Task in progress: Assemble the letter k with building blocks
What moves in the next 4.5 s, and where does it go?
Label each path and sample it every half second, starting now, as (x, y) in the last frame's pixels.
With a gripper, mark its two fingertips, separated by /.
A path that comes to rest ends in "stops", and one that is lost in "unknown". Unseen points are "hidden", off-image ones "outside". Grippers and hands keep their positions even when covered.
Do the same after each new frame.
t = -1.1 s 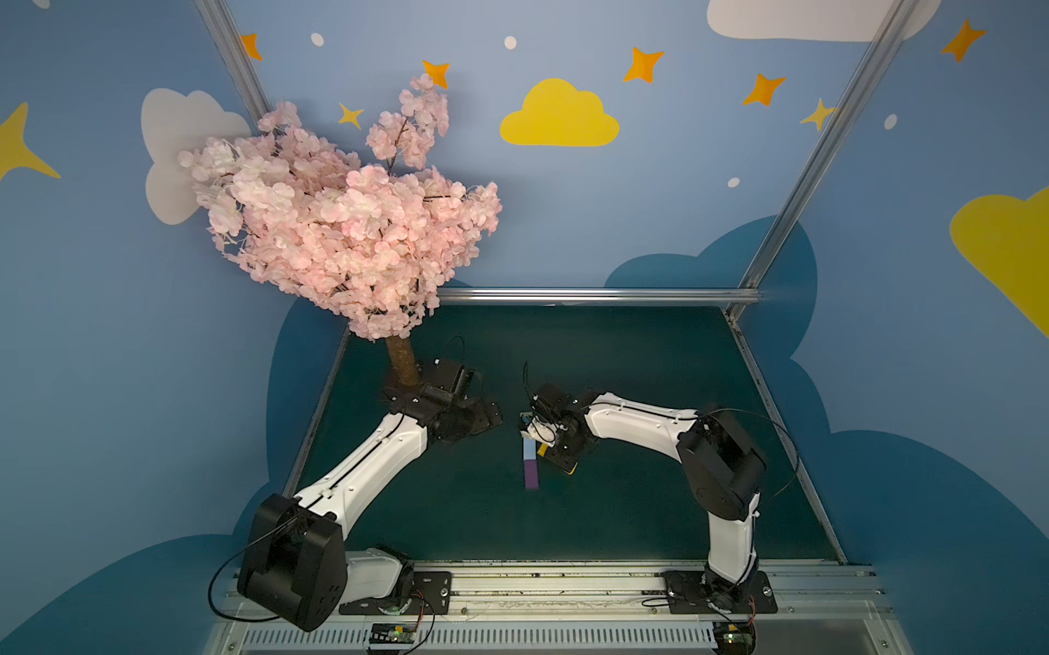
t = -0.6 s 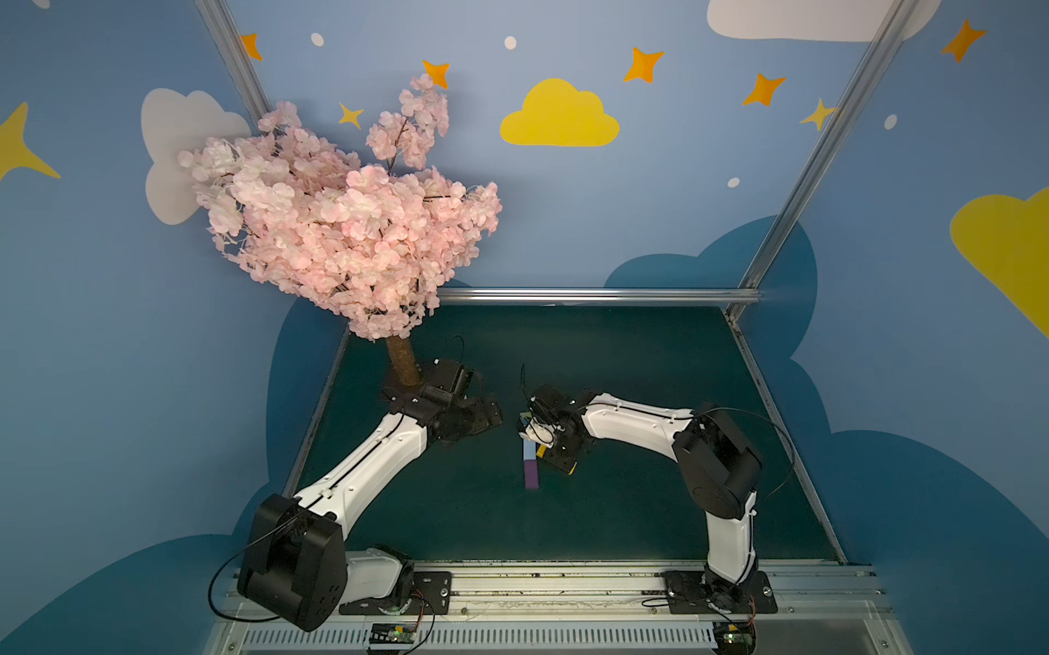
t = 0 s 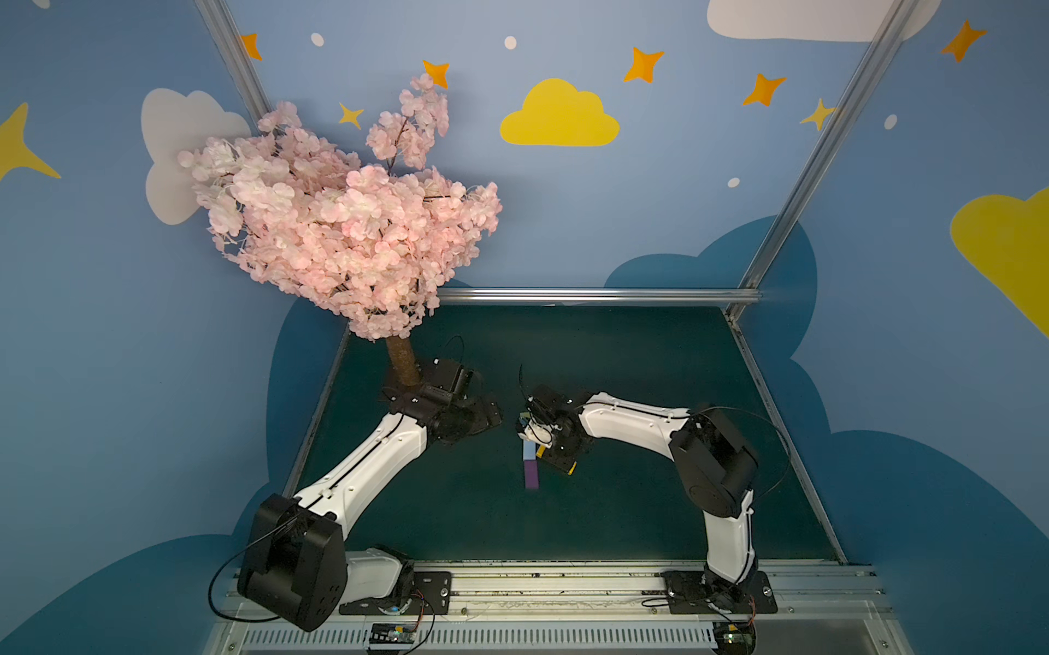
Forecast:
left gripper: (502, 422)/(497, 406) (501, 422)/(496, 406) (500, 422)/(495, 406) (492, 414)/(486, 396) (476, 408)/(469, 390) (457, 408)/(448, 396) (434, 413)/(388, 414) stops
right gripper: (552, 463)/(561, 452) (554, 462)/(563, 449) (556, 453)/(567, 439) (596, 439)/(600, 423) (649, 428)/(649, 410) (687, 424)/(688, 408) (672, 419)/(674, 403) stops

